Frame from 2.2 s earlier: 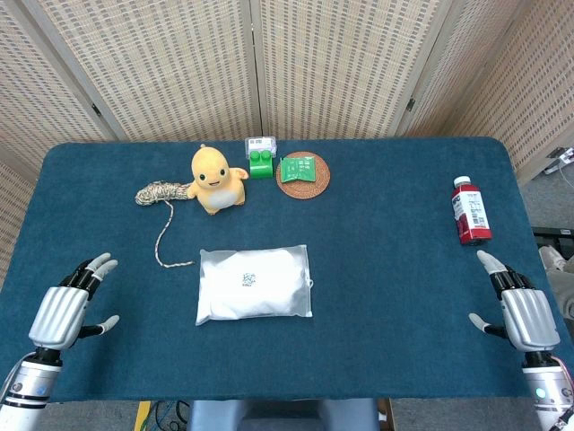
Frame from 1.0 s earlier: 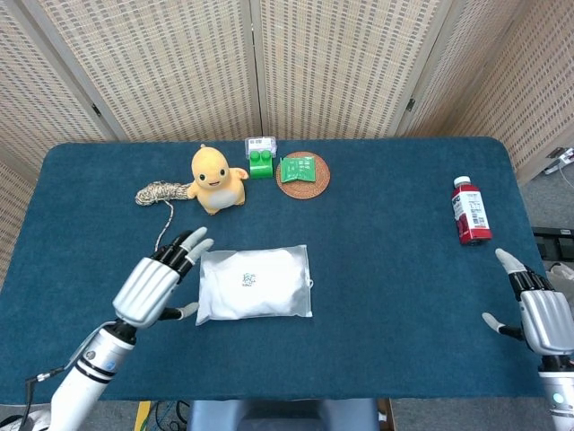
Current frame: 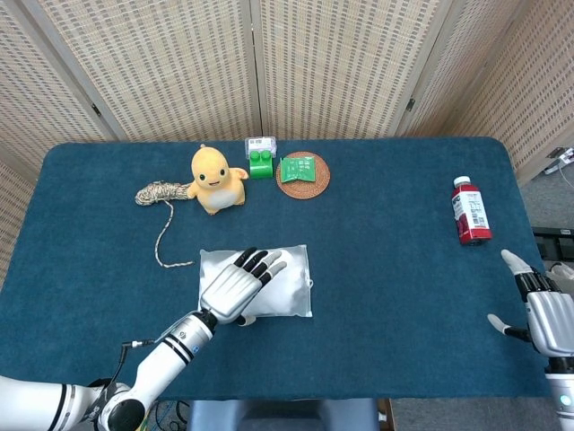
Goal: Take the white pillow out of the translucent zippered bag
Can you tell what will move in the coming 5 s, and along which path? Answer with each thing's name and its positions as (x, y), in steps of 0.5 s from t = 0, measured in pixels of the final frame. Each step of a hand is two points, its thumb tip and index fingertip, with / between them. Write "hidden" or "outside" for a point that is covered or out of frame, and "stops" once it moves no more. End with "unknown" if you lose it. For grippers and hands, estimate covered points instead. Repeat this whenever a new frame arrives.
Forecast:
translucent zippered bag: (255, 284) (255, 284) (255, 284) (255, 284) (255, 284) (255, 284) (260, 284) (265, 284) (274, 283) (282, 284) (290, 288)
white pillow: (255, 284) (255, 284) (255, 284) (255, 284) (255, 284) (256, 284) (261, 283) (267, 283) (276, 282) (284, 283) (292, 287)
left robot hand: (255, 319)/(286, 264) (250, 318)/(278, 263) (245, 315)/(272, 260) (238, 312)/(263, 258) (233, 312)/(254, 258) (235, 310)/(255, 259) (239, 305)/(256, 264) (244, 303)/(262, 265) (249, 305)/(267, 265) (254, 308)/(272, 267) (258, 312)/(277, 270)
right robot hand: (489, 315)/(501, 251) (485, 316)/(497, 252) (480, 318)/(491, 253) (476, 320)/(487, 255) (473, 320)/(481, 256) (471, 321)/(479, 257) (467, 318)/(475, 255) (457, 308)/(462, 256) (426, 291)/(427, 262) (392, 281)/(391, 257) (366, 279)/(364, 255)

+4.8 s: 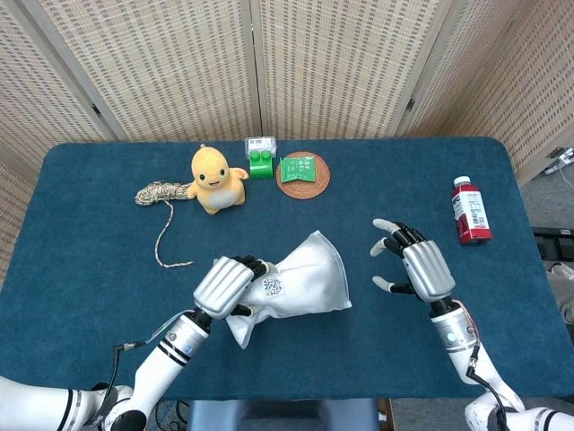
translucent zippered bag: (287, 286) (295, 290) (297, 292) (296, 291) (295, 291) (290, 288) (280, 284) (288, 280) (293, 279) (300, 277) (303, 275)
white pillow: (289, 286) (297, 289) (299, 290) (298, 289) (297, 289) (292, 286) (283, 281) (291, 277) (297, 276) (304, 274) (307, 272)
left robot hand: (257, 310)/(275, 268) (261, 315)/(280, 272) (263, 317)/(282, 274) (264, 317)/(283, 274) (264, 317)/(282, 274) (258, 315)/(276, 274) (246, 315)/(264, 271) (247, 315)/(266, 258) (249, 319)/(272, 260) (254, 325)/(277, 280) (262, 334)/(281, 305)
right robot hand: (373, 278)/(371, 254) (356, 280)/(352, 256) (346, 287)/(335, 252) (340, 289)/(327, 251) (334, 284)/(320, 250) (330, 278)/(318, 249) (316, 272)/(301, 246) (315, 271)/(303, 245) (321, 269)/(310, 242) (335, 265)/(325, 240) (344, 263)/(336, 239)

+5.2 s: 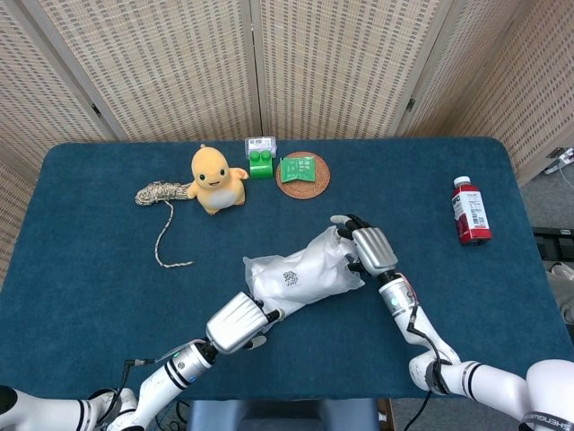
left robot hand: (265, 339)/(283, 313) (274, 339)/(296, 314) (277, 336)/(298, 312) (277, 334)/(297, 310) (269, 330)/(288, 306) (269, 329)/(288, 306) (267, 328)/(285, 305) stops

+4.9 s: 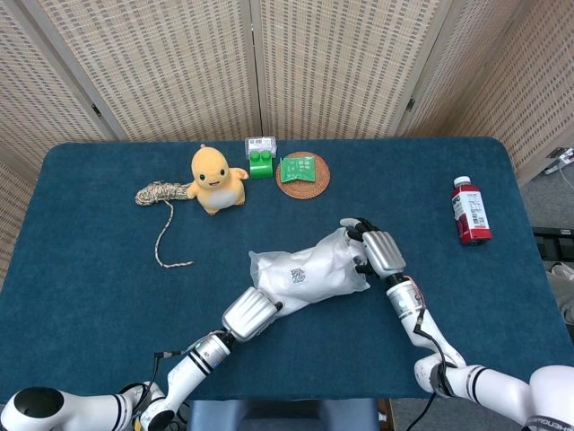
translucent zippered bag: (309, 274) (309, 274) (307, 273) (296, 265) (273, 257) (246, 258) (223, 252) (224, 245) (229, 248) stops
white pillow: (313, 272) (313, 272) (314, 271) (314, 262) (320, 248) (337, 238) (347, 234) (345, 241) (350, 242) stops
left robot hand: (265, 327)/(283, 304) (265, 327)/(282, 304) (262, 320)/(276, 299) (248, 301)/(256, 282) (221, 286)/(226, 266) (194, 284)/(197, 260) (172, 279)/(174, 256) (173, 277)/(175, 257) (174, 284)/(179, 246) (155, 277)/(158, 238) (120, 268)/(117, 229)
right robot hand: (354, 263)/(346, 239) (355, 263)/(347, 239) (358, 259)/(352, 235) (364, 249)/(361, 221) (373, 238)/(370, 208) (381, 230)/(376, 201) (388, 224)/(381, 199) (380, 231)/(371, 207) (370, 229)/(378, 175) (392, 245)/(397, 187) (421, 267)/(422, 207)

